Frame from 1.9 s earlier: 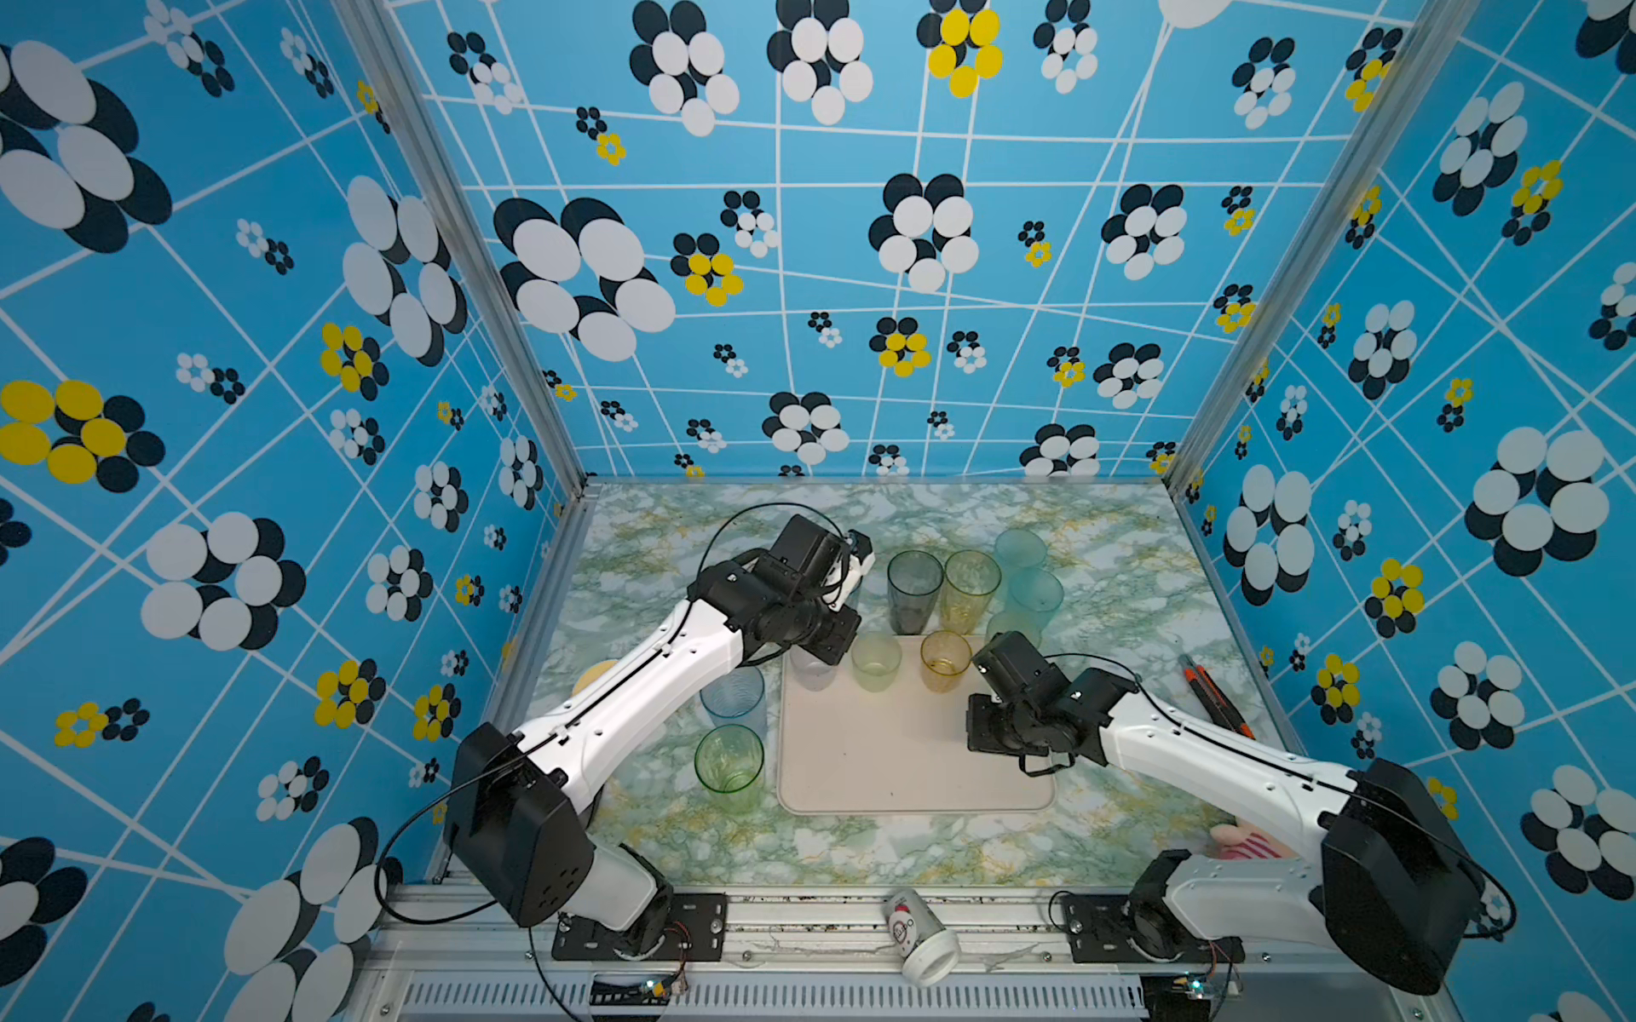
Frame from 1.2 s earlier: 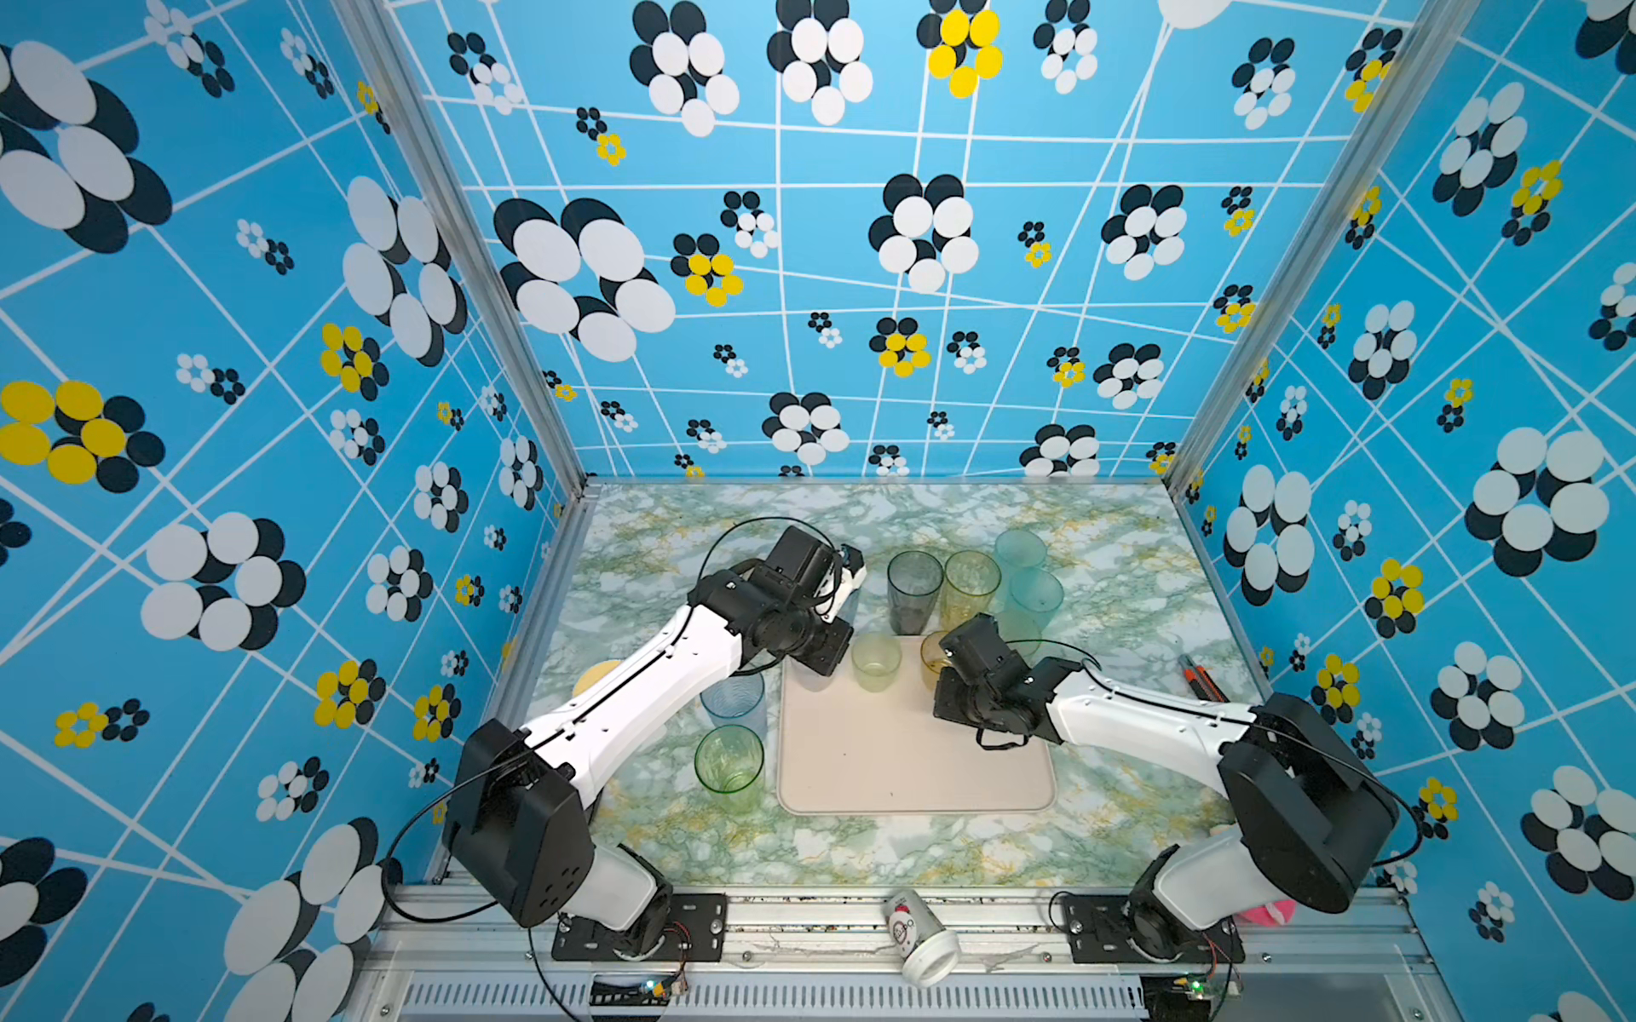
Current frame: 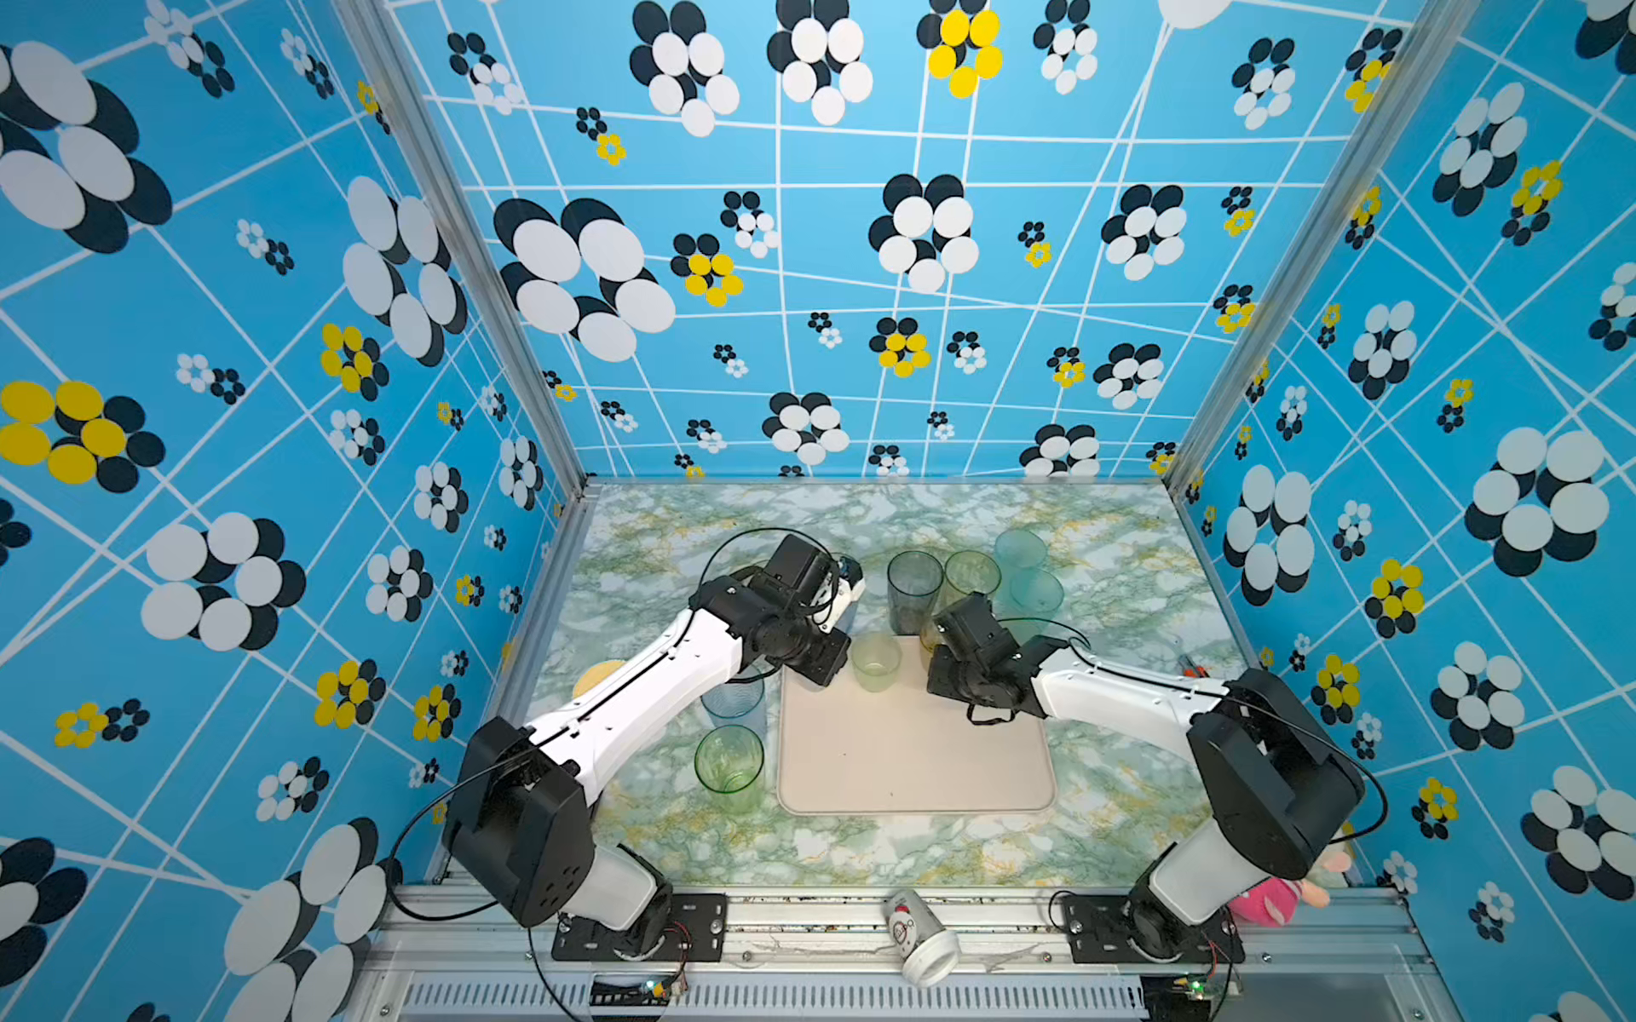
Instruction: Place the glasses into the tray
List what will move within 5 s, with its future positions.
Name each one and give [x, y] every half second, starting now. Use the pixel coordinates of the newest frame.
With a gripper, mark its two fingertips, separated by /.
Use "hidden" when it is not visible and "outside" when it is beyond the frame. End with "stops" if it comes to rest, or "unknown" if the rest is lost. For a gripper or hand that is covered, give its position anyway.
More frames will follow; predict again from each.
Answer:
robot's left gripper: [832, 651]/[844, 658] [874, 698]/[883, 706] [868, 706]/[877, 714] [866, 696]/[875, 703] [865, 688]/[875, 696] [862, 683]/[873, 692] [859, 675]/[871, 684] [858, 668]/[870, 676] [851, 656]/[863, 664] [810, 559]/[826, 566] [765, 532]/[780, 534]
robot's right gripper: [940, 675]/[944, 676] [952, 660]/[962, 663] [999, 646]/[1011, 649] [1015, 646]/[1028, 649] [1021, 651]/[1034, 654] [1022, 655]/[1035, 658] [1022, 655]/[1036, 659] [1023, 658]/[1037, 662] [1022, 662]/[1042, 666] [1002, 659]/[1025, 660] [1035, 624]/[1061, 625]

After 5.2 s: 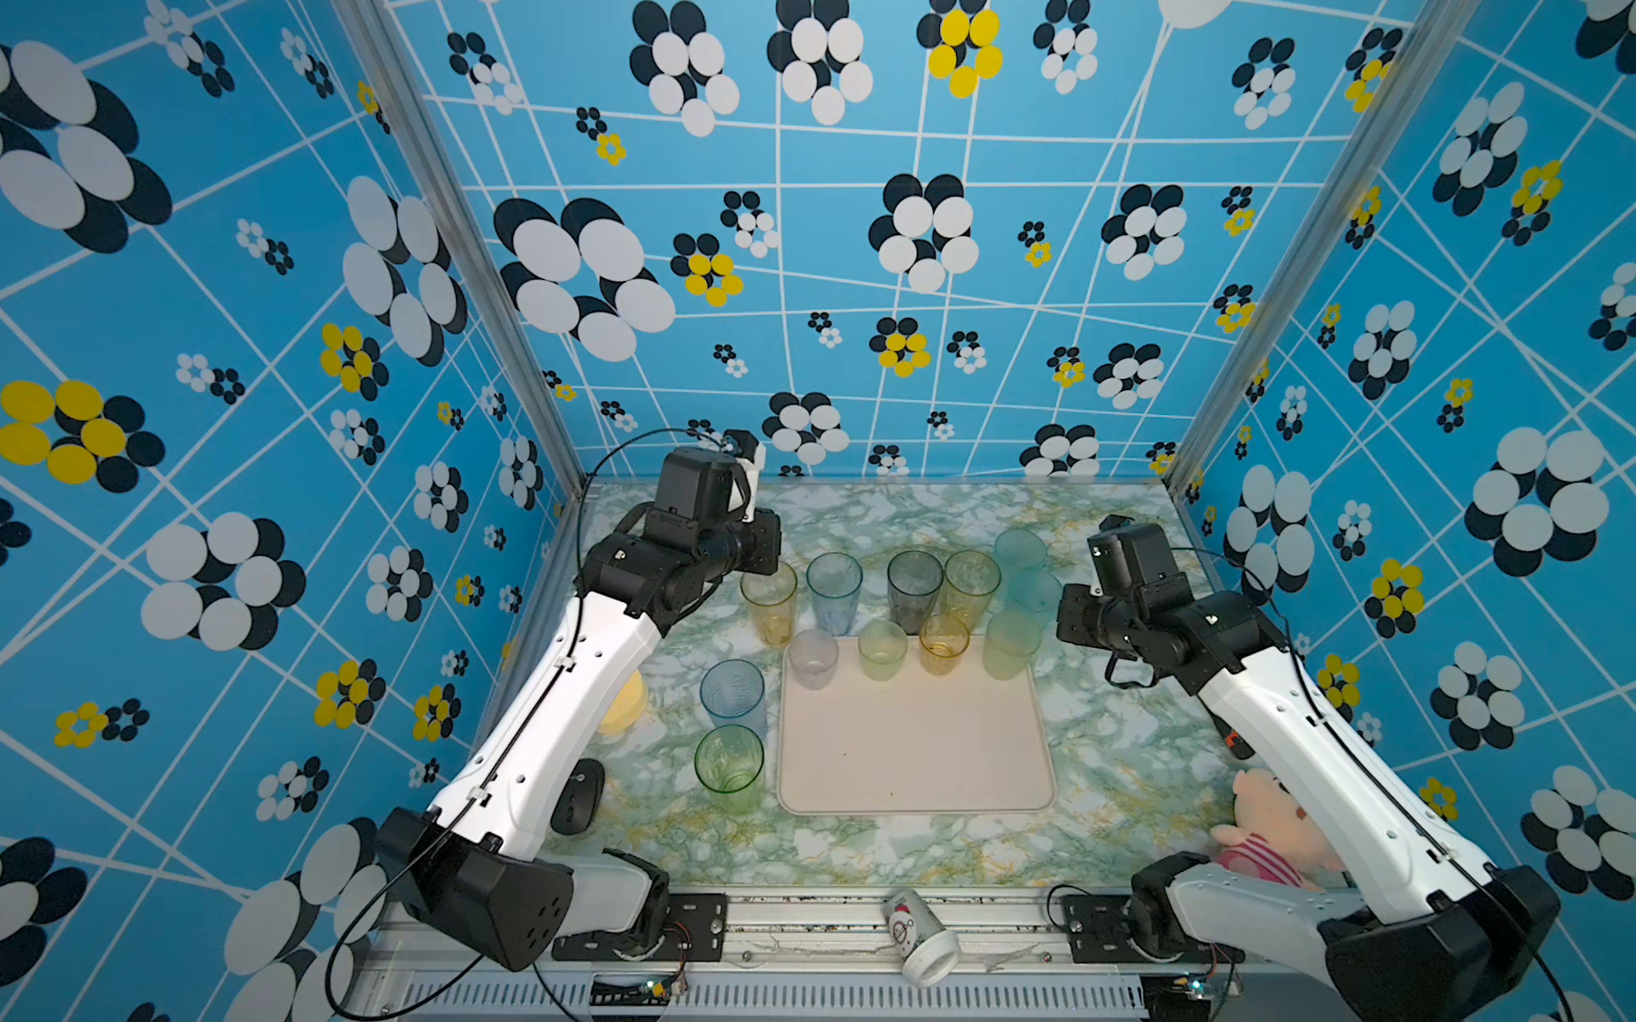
frosted teal tumbler: [1028, 606] [1028, 606] [1028, 606] [1028, 606] [1028, 606] [1028, 606] [1028, 606] [1043, 607] [1063, 606] [1077, 604] [1025, 616]
robot's right gripper: [1062, 609]/[1085, 613] [1078, 586]/[1095, 591] [1058, 591]/[1070, 594] [1053, 586]/[1064, 588] [1056, 586]/[1066, 588] [1058, 589]/[1067, 591] [1057, 595]/[1062, 596] [1064, 596]/[1065, 596] [1096, 601]/[1098, 601] [1140, 604]/[1142, 605] [1064, 605]/[1065, 605]

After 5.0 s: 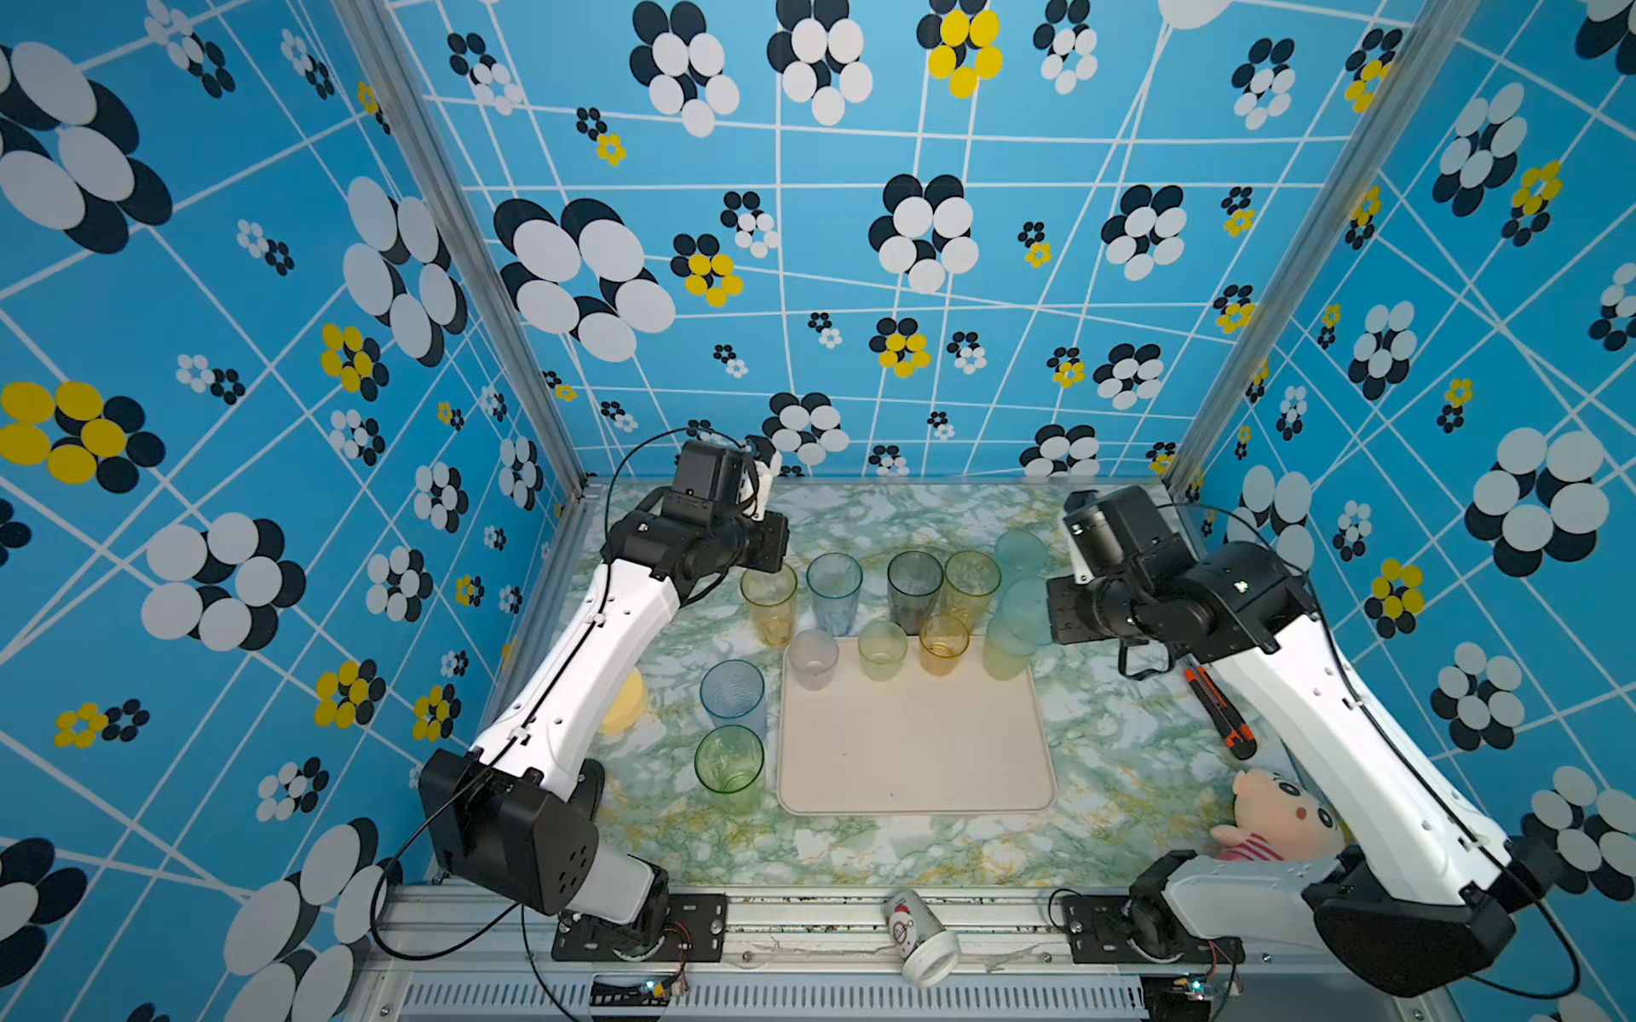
frosted teal tumbler: [1025, 616] [897, 657] [817, 685] stops
robot's left gripper: [772, 529]/[786, 532] [757, 523]/[772, 526] [752, 528]/[767, 530] [750, 527]/[765, 530] [746, 531]/[761, 534] [746, 535]/[761, 537] [745, 535]/[761, 537] [744, 535]/[759, 537] [744, 542]/[759, 544] stops
robot's right gripper: [1064, 605]/[1065, 605] [882, 658]/[883, 658] [845, 673]/[846, 673] [830, 669]/[831, 669] [827, 663]/[828, 663] [829, 667]/[830, 666] [827, 671]/[831, 670] [822, 670]/[832, 666] [820, 670]/[834, 664] [846, 646]/[861, 640] [960, 628]/[979, 626]

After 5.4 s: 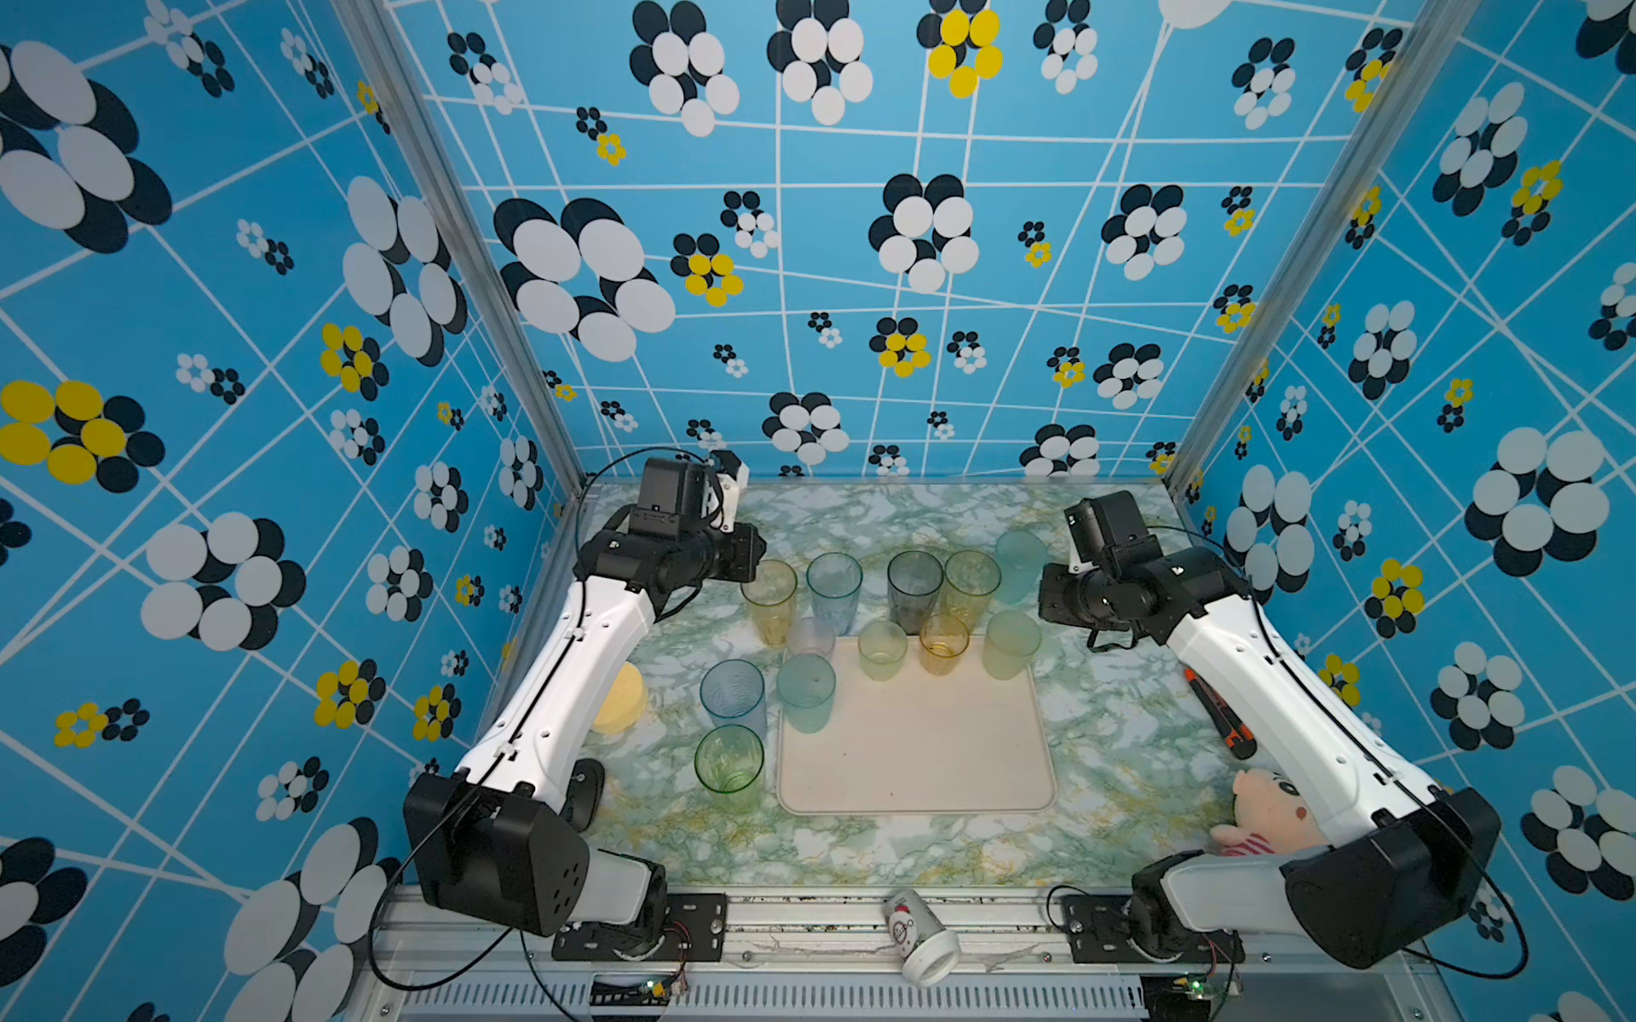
robot's right gripper: [1043, 598]/[1063, 601] [1052, 568]/[1066, 572] [1039, 547]/[1051, 550] [1054, 547]/[1064, 550] [1053, 560]/[1063, 563] [1050, 557]/[1060, 560] [1046, 556]/[1056, 559] [1040, 553]/[1051, 556] [1041, 556]/[1049, 559] [1046, 557]/[1048, 557] [1064, 569]/[1065, 570]

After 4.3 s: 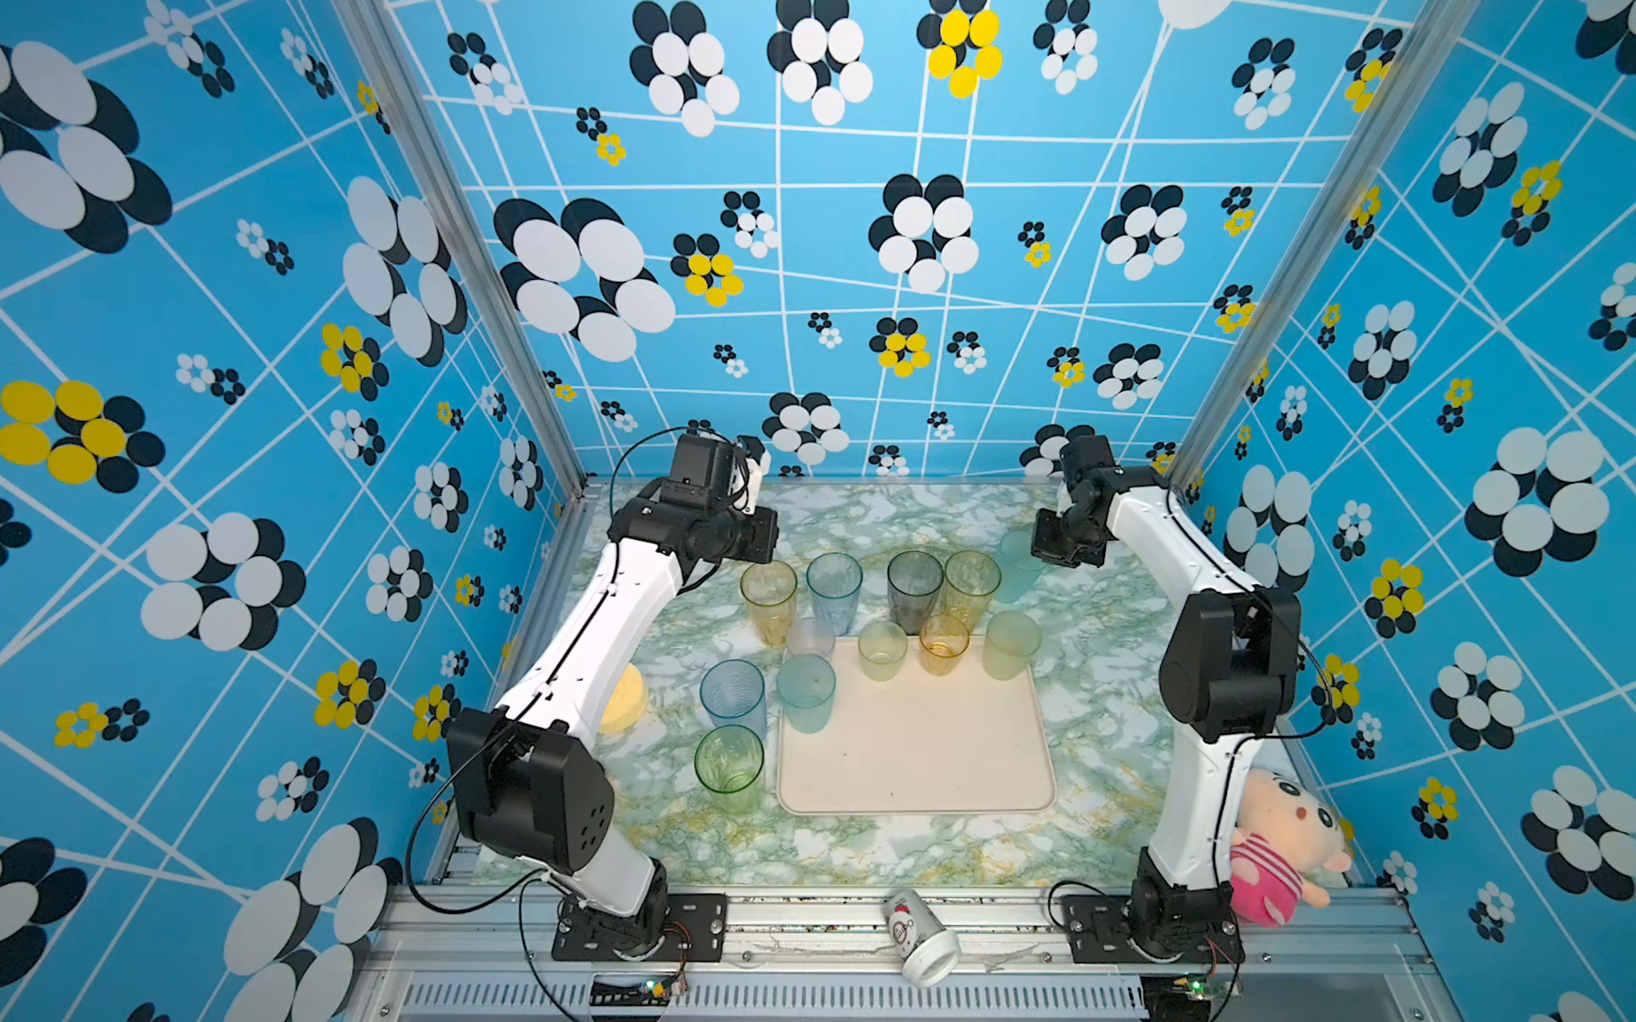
frosted teal tumbler: [1020, 567] [1028, 574] [1061, 576] [1066, 596] [1004, 640] [913, 681] [876, 696] stops
robot's left gripper: [762, 527]/[776, 530] [762, 527]/[776, 529] [762, 530]/[776, 533] [753, 535]/[768, 539] [740, 553]/[755, 556] [731, 577]/[747, 581] [721, 584]/[737, 587] [718, 593]/[737, 596] [714, 597]/[733, 601] [713, 603]/[732, 606] [711, 613]/[729, 615]
robot's right gripper: [1044, 557]/[1047, 558] [1052, 561]/[1054, 562] [1091, 564]/[1093, 565] [1120, 587]/[1122, 587] [1026, 634]/[1027, 633] [915, 665]/[917, 665] [902, 680]/[903, 680] stops

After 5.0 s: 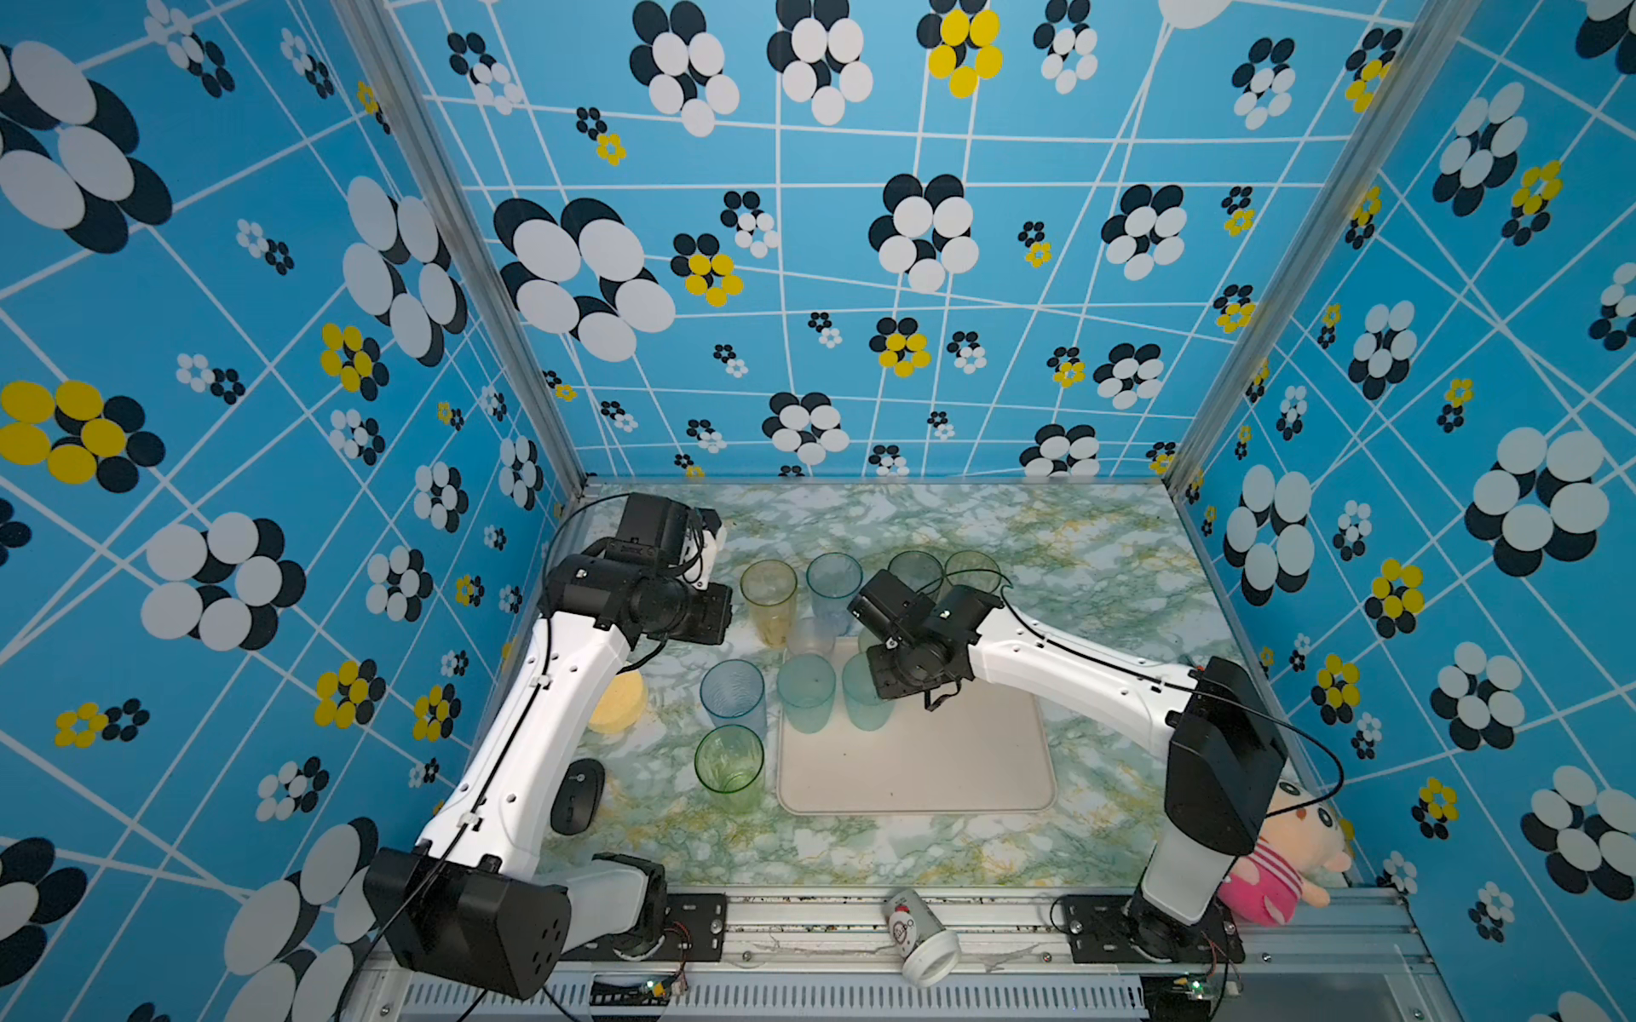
clear blue glass: [734, 692] [734, 692] [734, 692] [734, 692] [734, 692] [733, 692] [729, 692] [721, 678] [708, 600] [855, 610] [941, 669]
robot's left gripper: [711, 614]/[729, 616] [707, 638]/[723, 640] [700, 682]/[715, 682] [695, 680]/[710, 680] [695, 682]/[706, 682] [698, 682]/[706, 682] [699, 682]/[701, 682] [691, 672]/[693, 673] [672, 589]/[674, 589] [833, 586]/[835, 588] [921, 633]/[923, 634]
robot's right gripper: [889, 678]/[903, 674] [910, 642]/[935, 638] [956, 663]/[981, 659] [963, 664]/[988, 660] [965, 663]/[989, 658] [966, 664]/[990, 660] [969, 671]/[993, 667] [979, 670]/[1003, 666] [1019, 669]/[1044, 668] [1052, 678]/[1079, 679] [1074, 676]/[1101, 680]

